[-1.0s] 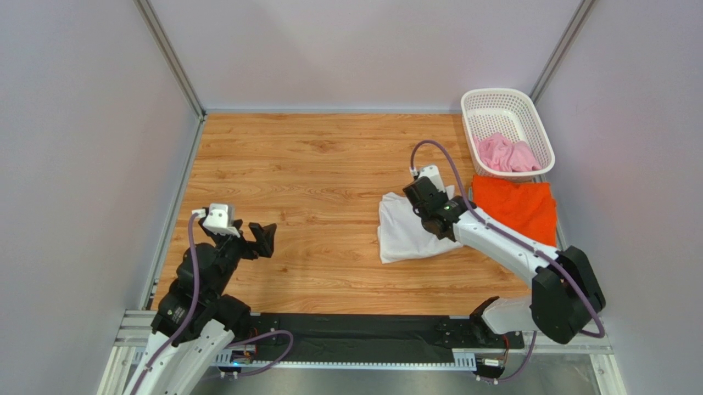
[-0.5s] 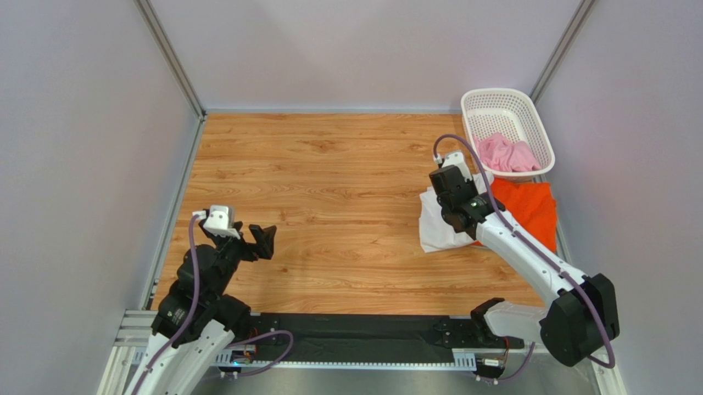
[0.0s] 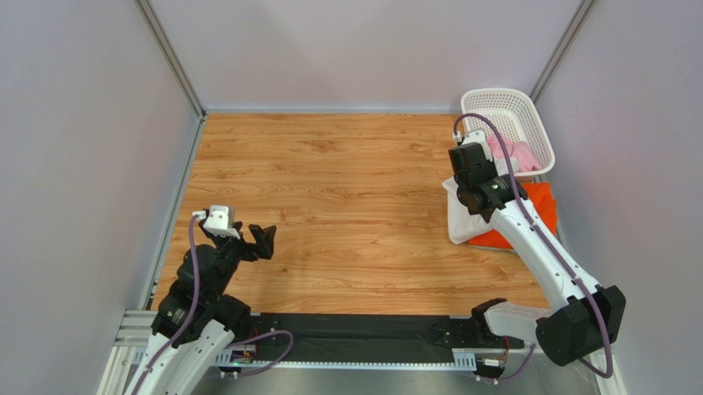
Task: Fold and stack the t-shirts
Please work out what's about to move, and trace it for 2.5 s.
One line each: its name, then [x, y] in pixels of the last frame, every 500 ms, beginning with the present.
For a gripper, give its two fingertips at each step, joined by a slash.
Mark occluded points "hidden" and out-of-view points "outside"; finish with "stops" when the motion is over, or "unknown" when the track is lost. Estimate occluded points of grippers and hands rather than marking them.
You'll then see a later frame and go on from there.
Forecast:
white folded t-shirt: [479, 208] [485, 208] [500, 210] [502, 214] stops
robot's right gripper: [494, 187]/[494, 187] [504, 187]/[504, 186] [534, 193]/[534, 193] [531, 202]/[550, 203] [516, 194]/[552, 205] [483, 185]/[515, 199]

